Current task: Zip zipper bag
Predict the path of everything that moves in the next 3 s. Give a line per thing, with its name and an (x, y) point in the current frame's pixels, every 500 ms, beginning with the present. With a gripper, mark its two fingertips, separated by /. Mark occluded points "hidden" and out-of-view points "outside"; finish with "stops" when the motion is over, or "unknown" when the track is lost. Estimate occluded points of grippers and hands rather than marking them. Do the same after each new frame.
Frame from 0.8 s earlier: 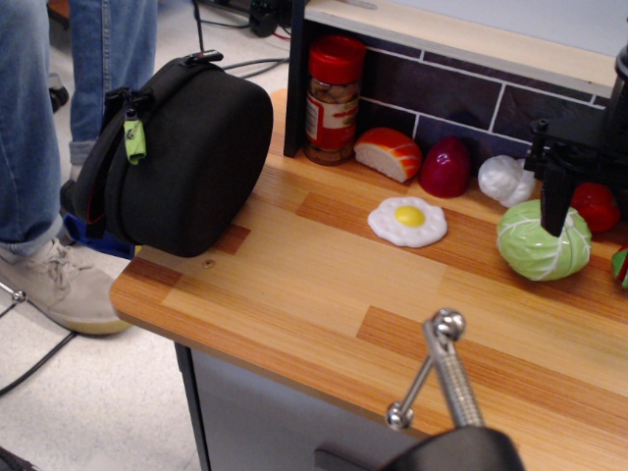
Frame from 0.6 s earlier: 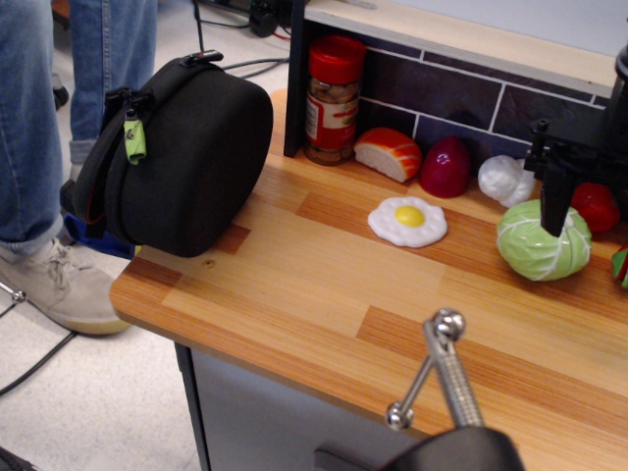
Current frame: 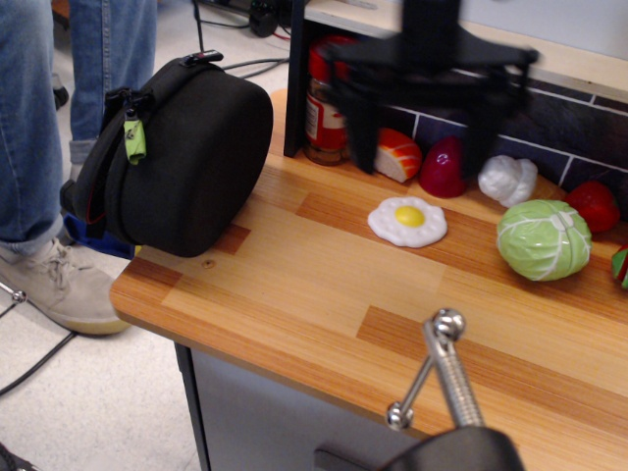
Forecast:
black robot gripper: (365, 172)/(471, 175) (179, 110)/(284, 121) (113, 137)/(204, 148) (95, 164)/(168, 177) (113, 170)/(159, 177) (98, 186)/(119, 190) (62, 254)/(80, 260)

